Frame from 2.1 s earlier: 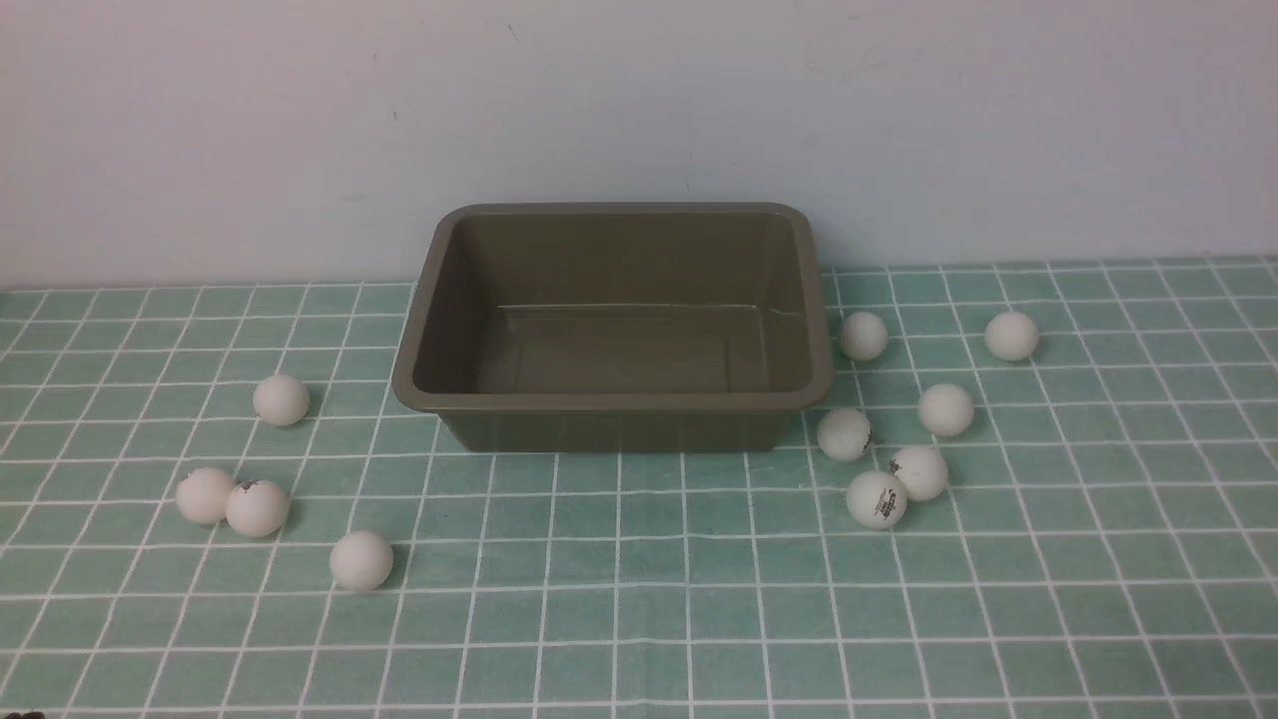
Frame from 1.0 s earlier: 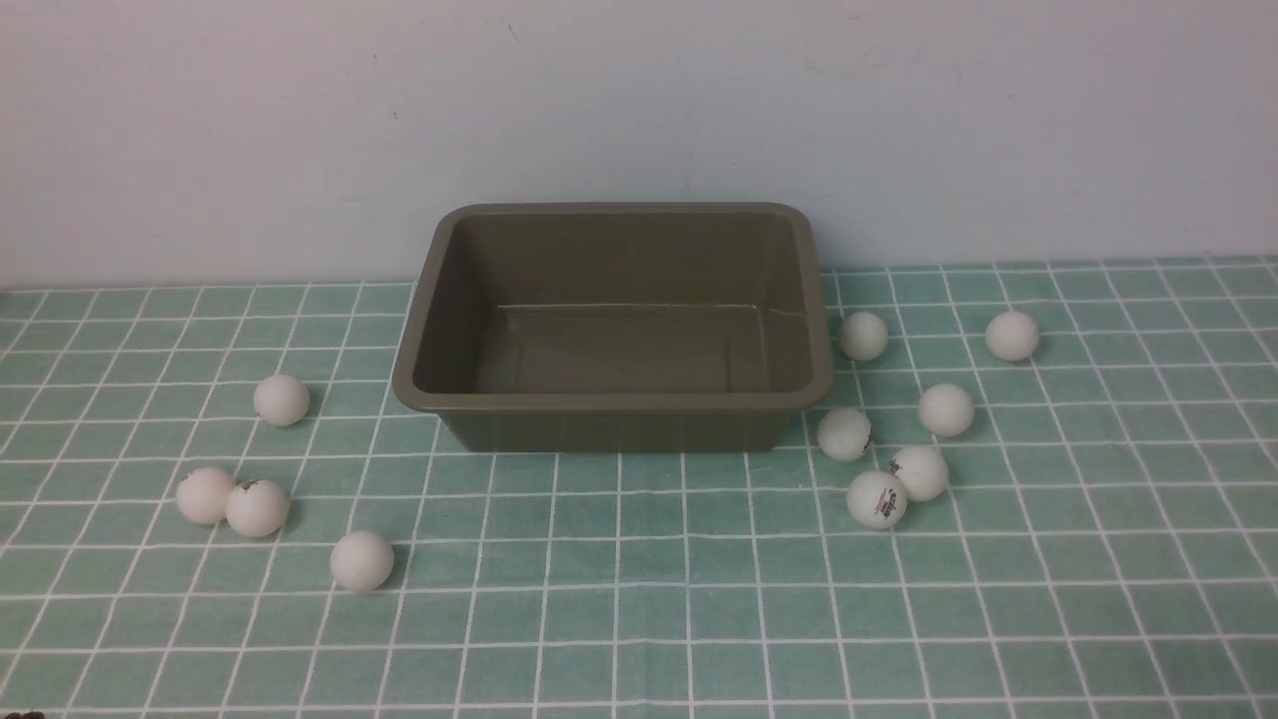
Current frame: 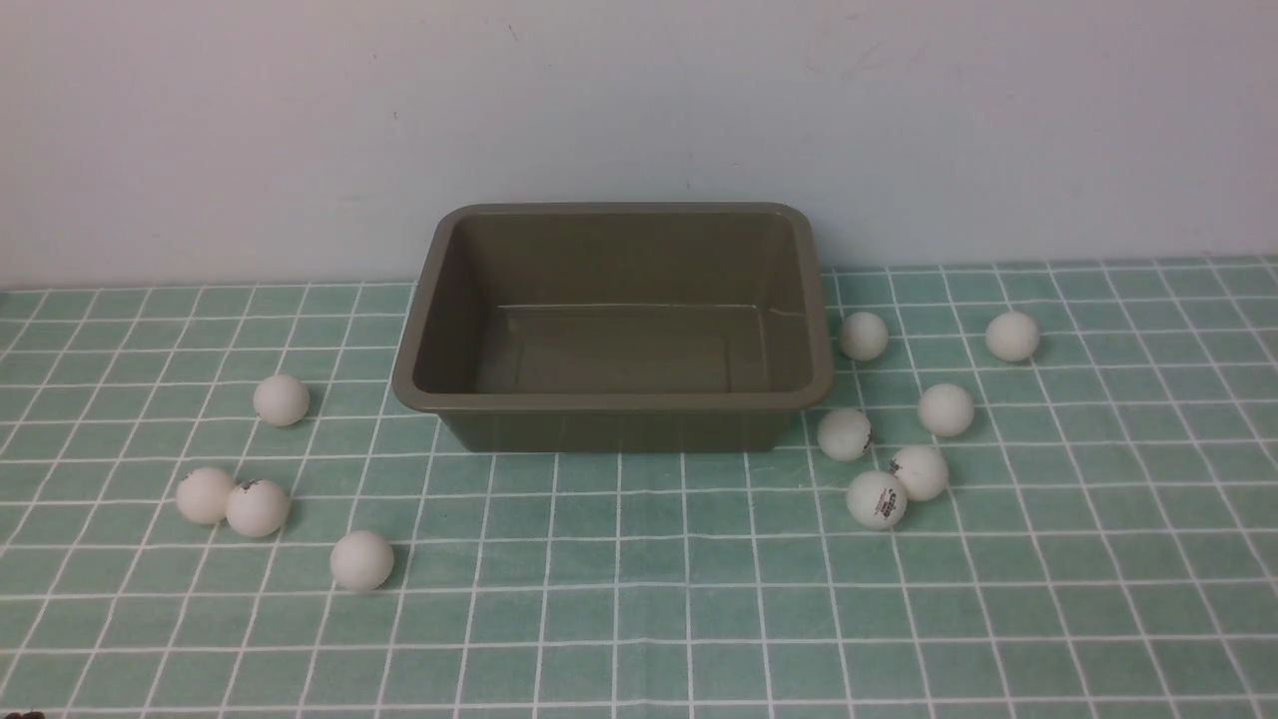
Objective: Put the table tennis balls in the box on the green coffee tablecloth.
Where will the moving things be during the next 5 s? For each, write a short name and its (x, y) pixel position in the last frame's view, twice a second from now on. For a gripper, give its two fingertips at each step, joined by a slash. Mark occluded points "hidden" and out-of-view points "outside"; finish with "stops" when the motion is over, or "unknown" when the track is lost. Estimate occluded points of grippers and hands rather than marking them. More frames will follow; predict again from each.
robot's right gripper: outside outside outside outside (1184, 20)/(1184, 20) outside outside outside (1198, 250)/(1198, 250) (1061, 297)/(1061, 297) (1040, 327)/(1056, 325)

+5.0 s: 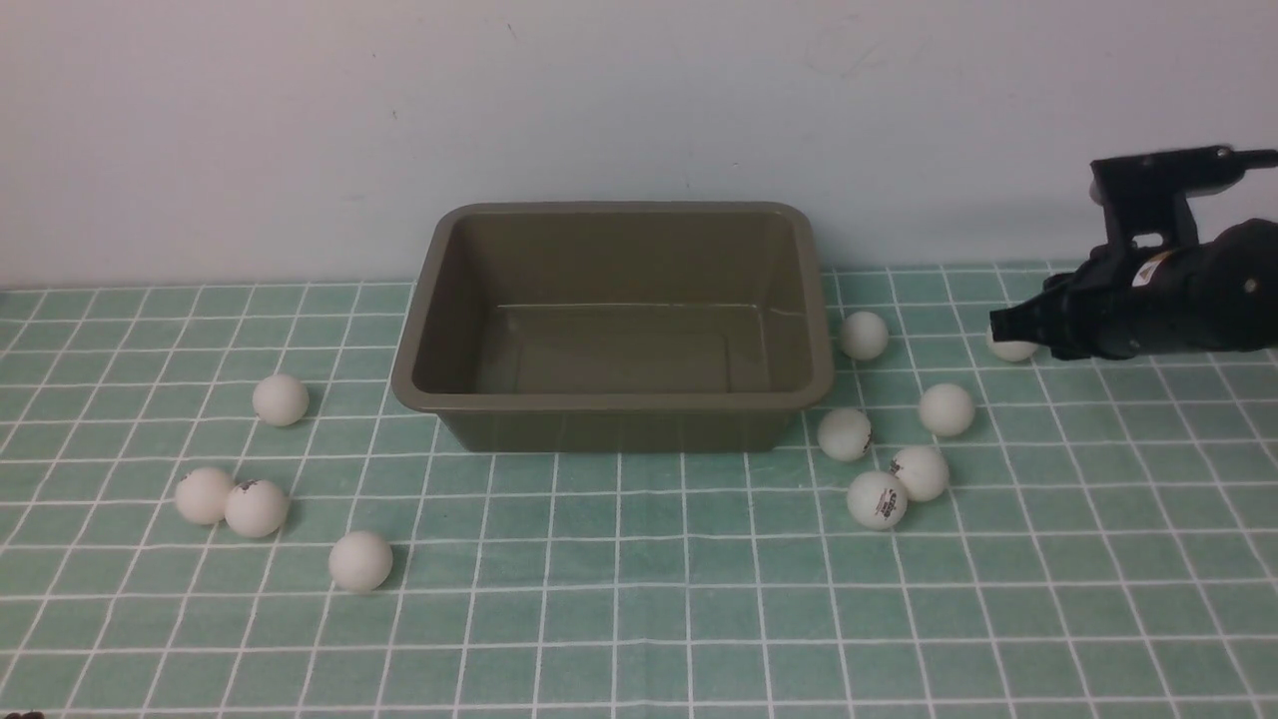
white table tennis ball: (1012, 336) (1012, 336) (1012, 336) (1012, 336) (1012, 336) (1019, 341) (893, 329) (757, 315) (699, 330) (679, 358) (642, 370)
robot's right gripper: (1040, 327)/(1056, 325) (1002, 327)/(1082, 322) (989, 290)/(1069, 282) (995, 339)/(1073, 330) (992, 359)/(1052, 353) (991, 360)/(1038, 354) (818, 267)/(861, 260) (673, 327)/(713, 309) (672, 347)/(716, 327) (688, 273)/(734, 251) (935, 228)/(990, 222)

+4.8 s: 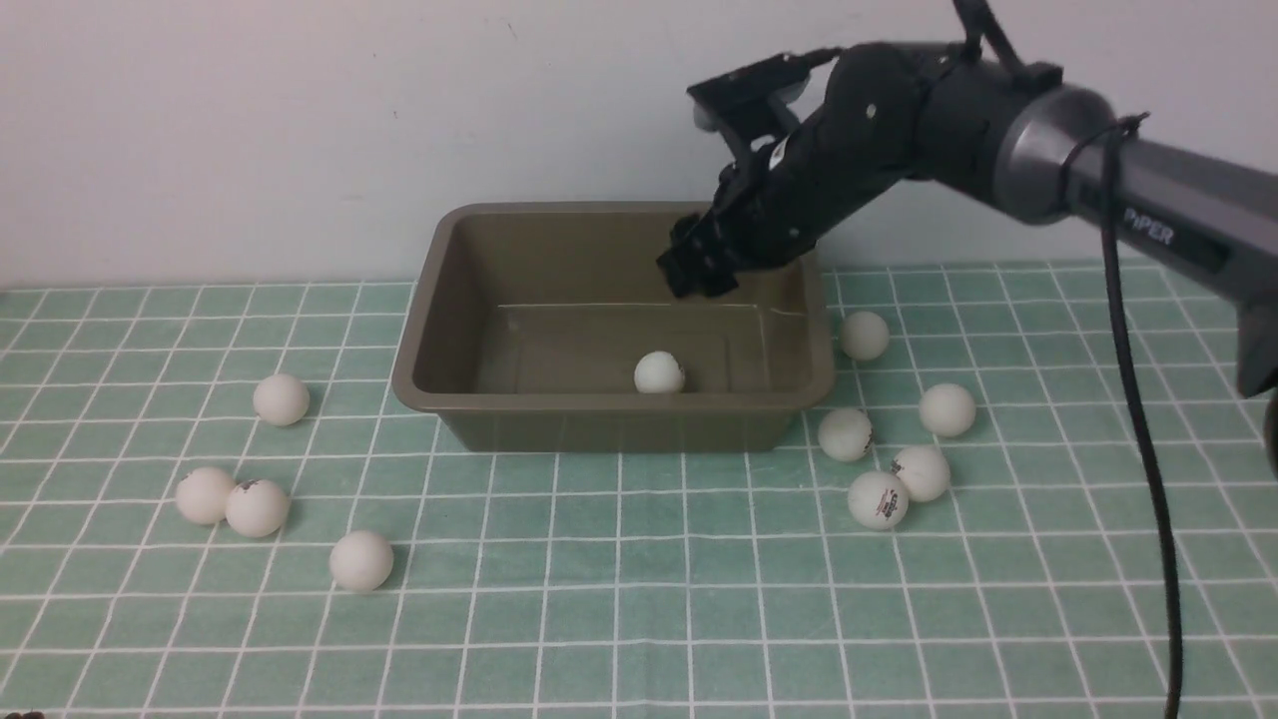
white table tennis ball: (659, 375) (618, 363) (586, 357) (576, 366) (580, 375) (584, 385) (588, 386) (598, 384) (609, 383) (621, 382) (627, 380)
white table tennis ball: (863, 336) (863, 336) (863, 336) (863, 336) (863, 336) (863, 336) (863, 336) (822, 328) (772, 319) (721, 309) (695, 341)
robot's right gripper: (878, 227)/(932, 213) (887, 277)/(937, 274) (865, 306)/(914, 302) (845, 306)/(894, 296) (842, 335)/(889, 326) (838, 354)/(885, 345) (842, 352)/(883, 345) (842, 265)/(884, 256) (783, 222)/(824, 215) (700, 305)/(739, 294) (674, 325)/(717, 313)

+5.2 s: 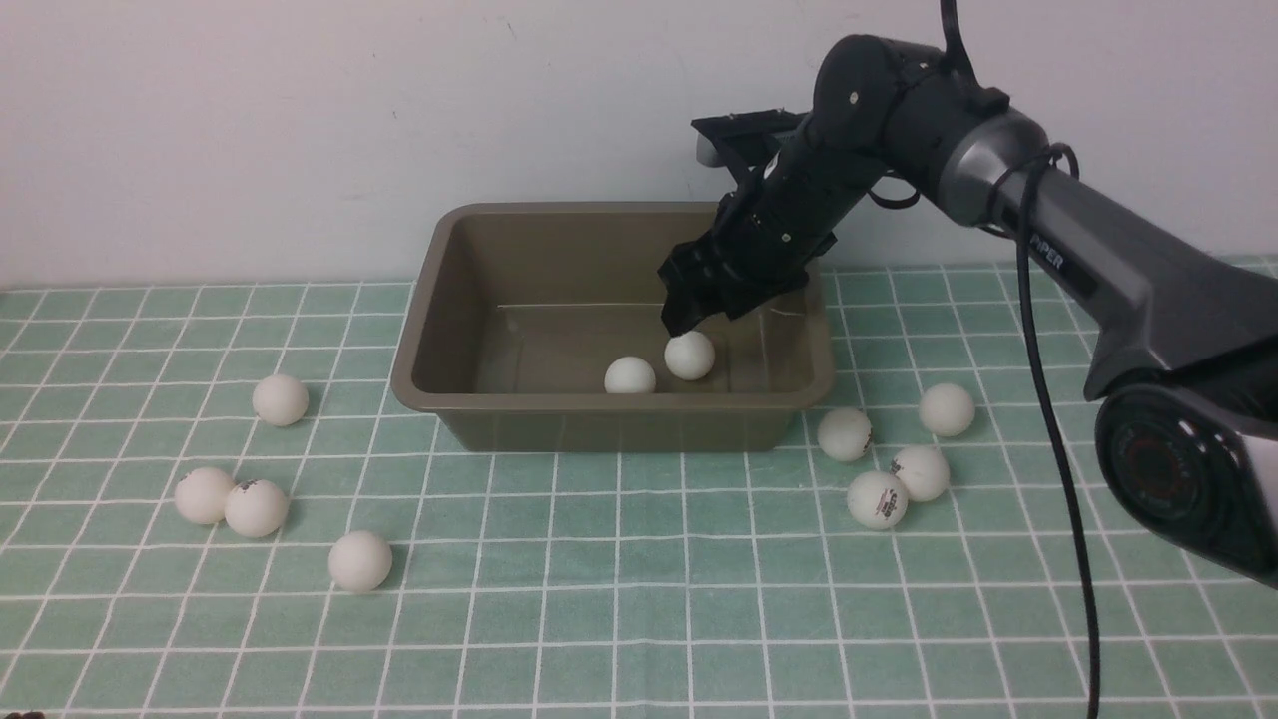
white table tennis ball: (946, 409) (946, 409) (946, 409) (946, 409) (946, 409) (946, 409) (946, 409) (946, 409) (937, 350) (827, 263) (719, 311)
robot's right gripper: (671, 326)/(719, 313) (816, 118)/(876, 108) outside (1082, 261)/(1160, 255) (993, 370)/(1058, 367) (935, 384)/(993, 375) (938, 388)/(999, 375) (922, 419)/(980, 406) (925, 385)/(971, 375) (790, 215)/(834, 208) (698, 325)/(738, 311)

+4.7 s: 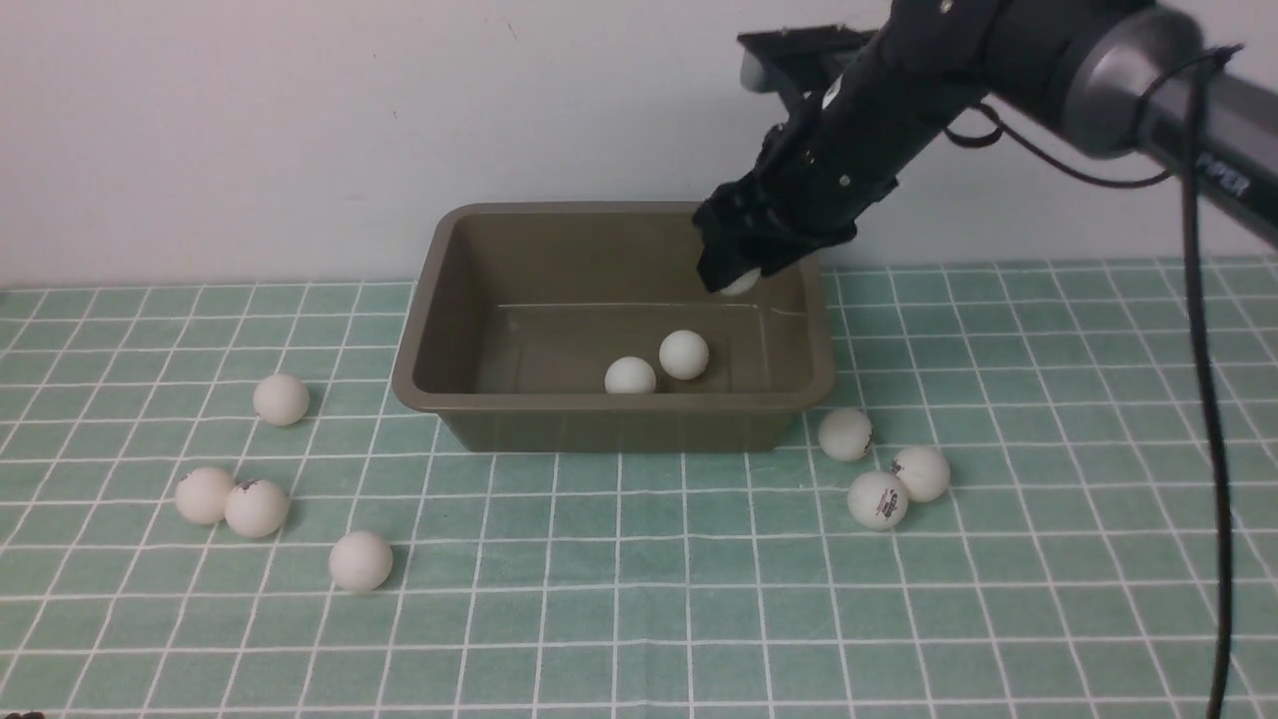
white table tennis ball: (733, 270) (707, 347) (701, 387) (688, 388) (675, 389) stops
white table tennis ball: (919, 473) (919, 473) (919, 473) (919, 473) (919, 473) (919, 473) (919, 473) (920, 473) (931, 474) (928, 427) (840, 247)
robot's right gripper: (726, 254)/(769, 245) (694, 351)/(732, 336) (690, 371)/(731, 352) (742, 119)/(792, 93) outside (1034, 349)/(1096, 335) (945, 442)/(998, 429) (910, 443)/(961, 429) (903, 476)/(952, 462) (925, 481)/(969, 466) (781, 224)/(827, 206)

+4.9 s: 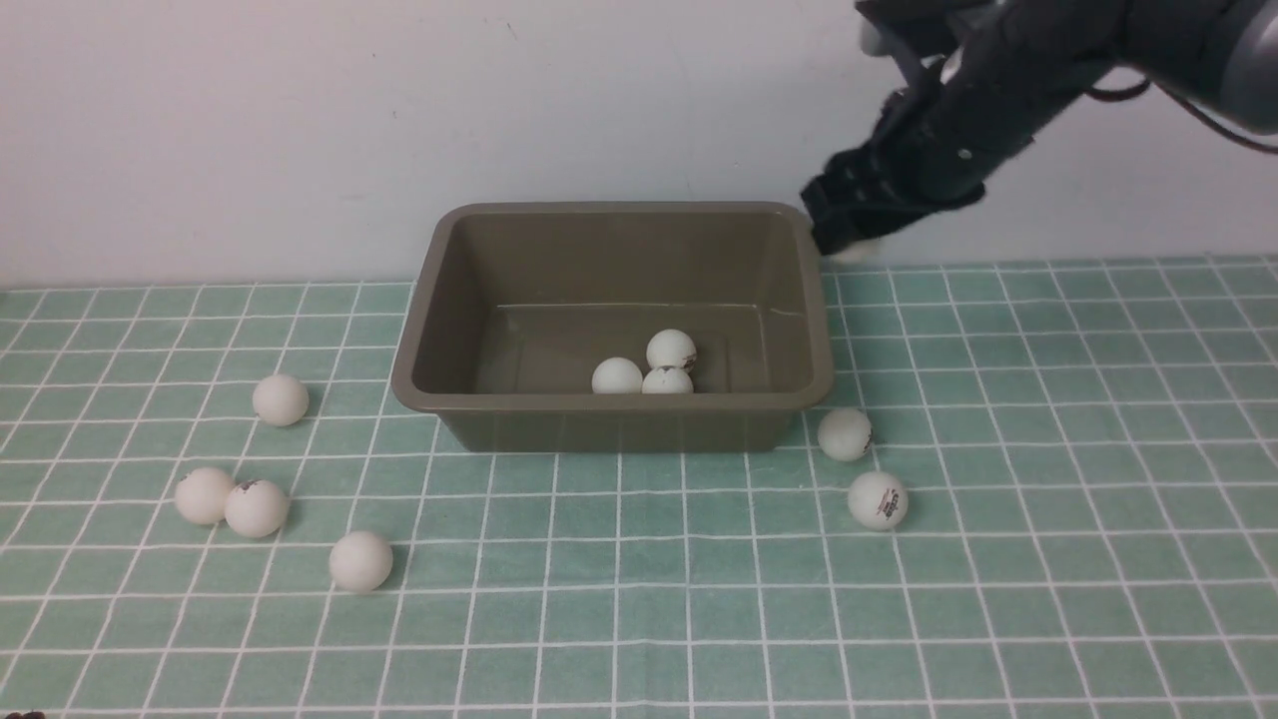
white table tennis ball: (617, 382) (617, 382) (617, 382) (605, 380) (589, 377) (491, 369) (497, 368) stops
white table tennis ball: (853, 236) (787, 291) (721, 346) (731, 360) (749, 373) (743, 332) (744, 338) (746, 344) (740, 355) (738, 359) (737, 347)
robot's right gripper: (857, 262)/(903, 247) (709, 334)/(750, 313) (698, 356)/(737, 336) (693, 336)/(733, 317) (690, 320)/(735, 299) (760, 202)/(808, 176) (1164, 71)/(1247, 50) (1074, 433)/(1139, 413) (901, 474)/(952, 452) (885, 472)/(937, 448) (864, 481)/(915, 459)

